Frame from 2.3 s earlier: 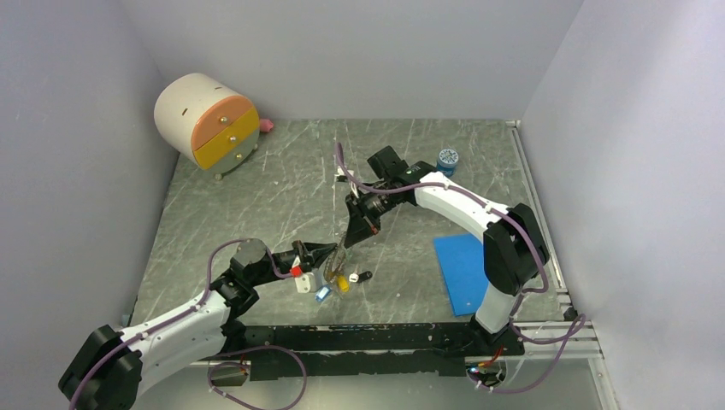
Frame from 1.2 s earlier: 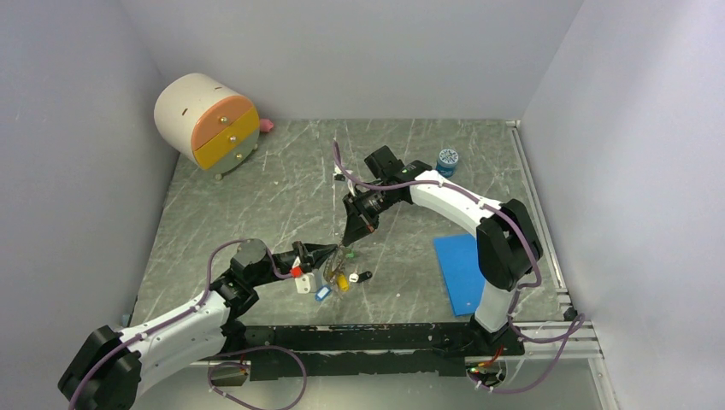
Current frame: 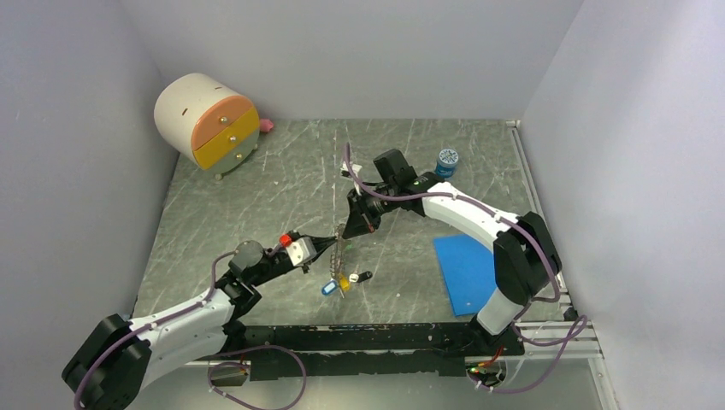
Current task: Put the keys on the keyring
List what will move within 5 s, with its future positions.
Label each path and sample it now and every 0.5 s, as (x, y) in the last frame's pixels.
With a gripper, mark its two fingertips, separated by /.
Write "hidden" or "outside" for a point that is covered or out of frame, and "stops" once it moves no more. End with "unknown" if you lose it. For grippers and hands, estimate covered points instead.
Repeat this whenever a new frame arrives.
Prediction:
robot's right gripper: (344, 236)/(344, 235) (344, 233)/(344, 232) (353, 232)/(362, 218) (366, 218)/(383, 193) (361, 233)/(366, 211) (349, 239)/(349, 233) (345, 241)/(345, 236) (348, 238)/(348, 234) (349, 237)/(348, 237) (347, 239)/(347, 238) (353, 249)/(353, 227)

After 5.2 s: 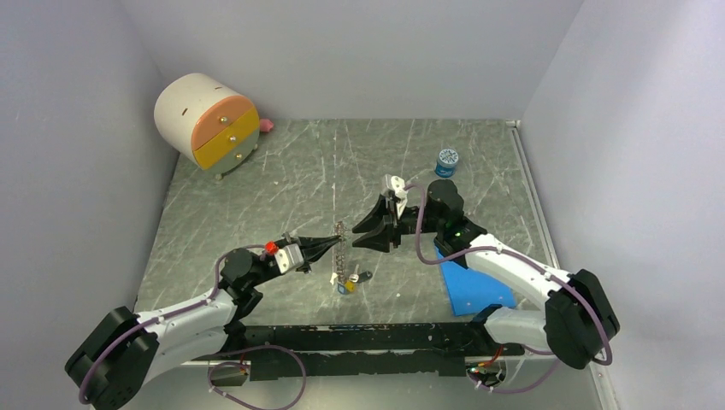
key with blue tag: (342, 289) (345, 288) (349, 287) (352, 291) (355, 294) (354, 299) (353, 299) (353, 298) (352, 293) (350, 287) (349, 285)
robot's left gripper: (341, 237)/(341, 237) (341, 237)/(341, 237) (341, 237)/(341, 237) (335, 222)/(343, 240) (339, 226)/(344, 244) (347, 239)/(349, 251) (353, 243)/(354, 246) (353, 247)/(353, 247) (351, 244)/(351, 244) (344, 240)/(344, 240) (345, 242)/(345, 242)
robot's right gripper: (352, 243)/(352, 231) (346, 249)/(345, 235) (341, 240)/(341, 239) (346, 237)/(346, 237) (355, 244)/(356, 243) (355, 245)/(356, 244) (354, 244)/(354, 243) (353, 249)/(356, 236) (365, 240)/(368, 225) (364, 242)/(362, 224) (352, 250)/(348, 235)

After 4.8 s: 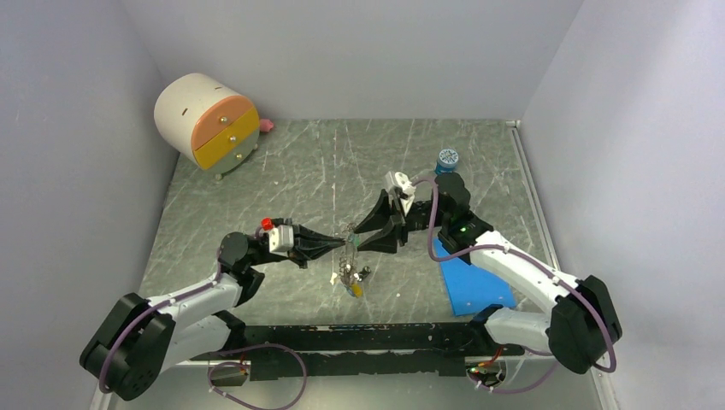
key with yellow tag: (356, 289) (354, 285) (350, 282) (353, 283) (351, 284) (351, 284) (355, 285) (358, 285) (361, 285) (357, 281) (350, 275)
robot's left gripper: (345, 242)/(345, 242) (345, 241)/(345, 241) (344, 237)/(344, 237) (344, 237)/(344, 237) (343, 236)/(344, 237) (334, 218)/(339, 238) (344, 241)/(346, 257) (349, 244)/(350, 251) (353, 249)/(353, 249) (350, 243)/(350, 243) (343, 231)/(343, 231)
robot's right gripper: (357, 247)/(354, 231) (348, 249)/(346, 241) (347, 247)/(347, 239) (348, 243)/(349, 233) (346, 239)/(346, 238) (349, 240)/(349, 240) (353, 246)/(353, 246) (352, 248)/(352, 248) (352, 248)/(352, 248) (357, 238)/(360, 223) (358, 232)/(357, 219)

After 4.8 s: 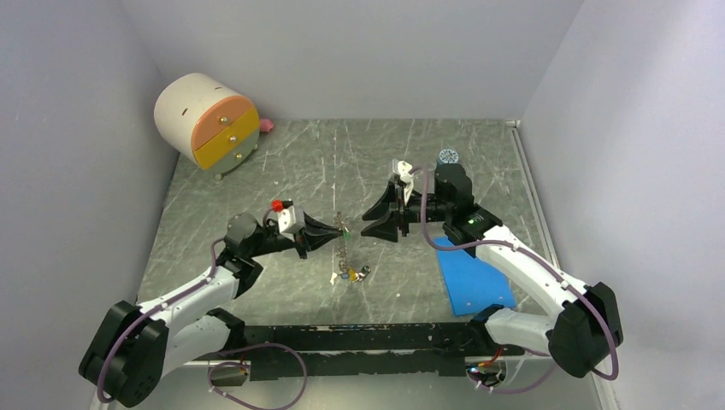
key with blue tag: (344, 275) (344, 275) (342, 279) (339, 289) (340, 290) (347, 286) (351, 283) (339, 283) (349, 276) (347, 282) (347, 282)
key with yellow tag: (352, 275) (348, 275) (344, 276) (340, 281) (341, 283) (346, 281) (349, 279) (338, 279) (348, 274) stops
robot's right gripper: (360, 232)/(361, 218) (351, 236)/(349, 228) (348, 233)/(348, 233) (347, 236)/(347, 236) (348, 239)/(349, 230) (345, 234)/(345, 228) (343, 235)/(343, 230) (340, 239)/(341, 225) (340, 238)/(341, 225) (341, 237)/(342, 230) (341, 234)/(341, 233)

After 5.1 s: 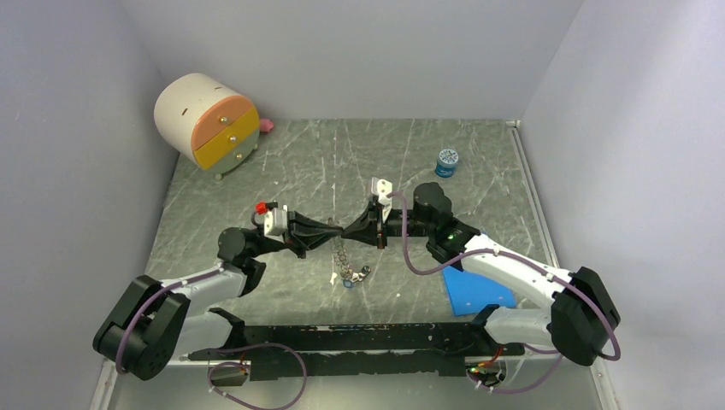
key with blue tag: (348, 283) (348, 276) (348, 280) (342, 287) (342, 287) (340, 285) (330, 271) (335, 278) stops
key with yellow tag: (348, 279) (348, 273) (353, 282) (352, 291) (353, 290) (353, 289) (338, 272) stops
robot's left gripper: (343, 230)/(343, 230) (333, 214)/(338, 236) (332, 227)/(336, 243) (346, 240)/(347, 248) (351, 241)/(351, 242) (350, 241)/(350, 241) (337, 226)/(337, 226) (334, 220)/(334, 220) stops
robot's right gripper: (341, 234)/(341, 233) (346, 230)/(346, 230) (355, 233)/(355, 233) (354, 242)/(354, 242) (353, 244)/(353, 243) (353, 239)/(357, 225) (358, 229)/(361, 213) (348, 232)/(347, 221) (337, 230)/(337, 226) (338, 230)/(339, 220) (340, 231)/(342, 218)

